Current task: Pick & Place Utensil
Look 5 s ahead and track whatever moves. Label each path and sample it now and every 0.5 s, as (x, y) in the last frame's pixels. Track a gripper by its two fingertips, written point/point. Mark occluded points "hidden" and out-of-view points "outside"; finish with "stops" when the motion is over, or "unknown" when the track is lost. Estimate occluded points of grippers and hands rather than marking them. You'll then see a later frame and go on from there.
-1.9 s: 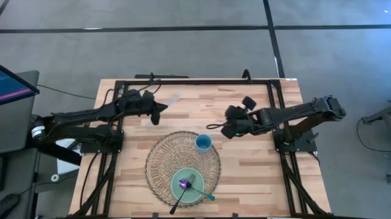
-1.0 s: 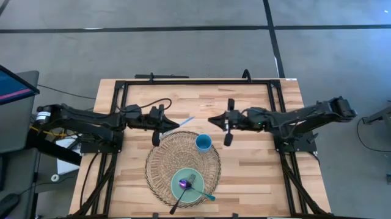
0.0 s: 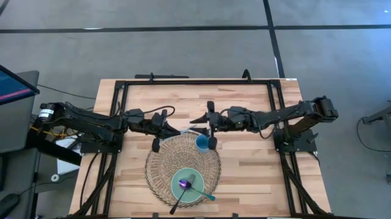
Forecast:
light blue plastic utensil: (180, 132) (180, 132) (181, 133) (185, 140) (206, 130) (209, 134) (212, 138) (214, 141) stops
robot's left gripper: (181, 133)/(180, 134) (181, 133)/(181, 133) (181, 133)/(180, 133) (181, 131)/(180, 135) (181, 132)/(180, 135) (181, 131)/(180, 134) (181, 131)/(180, 134) (181, 131)/(180, 134) (178, 127)/(177, 130) (155, 109)/(156, 112) (148, 113)/(148, 116)
robot's right gripper: (190, 129)/(190, 124) (190, 128)/(190, 126) (190, 131)/(190, 131) (192, 135)/(192, 135) (216, 124)/(216, 124) (218, 129)/(218, 129) (209, 134)/(210, 132) (210, 132)/(210, 128) (218, 124)/(219, 120) (233, 109)/(234, 106) (246, 110)/(247, 107)

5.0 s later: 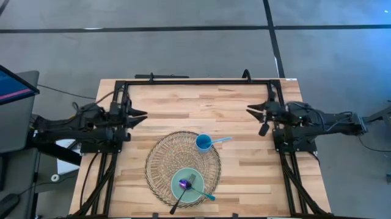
robot's left gripper: (148, 113)/(148, 116) (146, 110)/(147, 113) (153, 116)/(153, 119) (154, 118)/(155, 120) (156, 119)/(156, 122) (157, 121)/(158, 124) (158, 123)/(159, 126) (159, 125)/(159, 127) (157, 129)/(157, 132) (154, 126)/(154, 129) (156, 131)/(155, 134)
robot's right gripper: (246, 110)/(247, 107) (254, 112)/(255, 109) (248, 115)/(248, 112) (245, 117)/(246, 114) stops

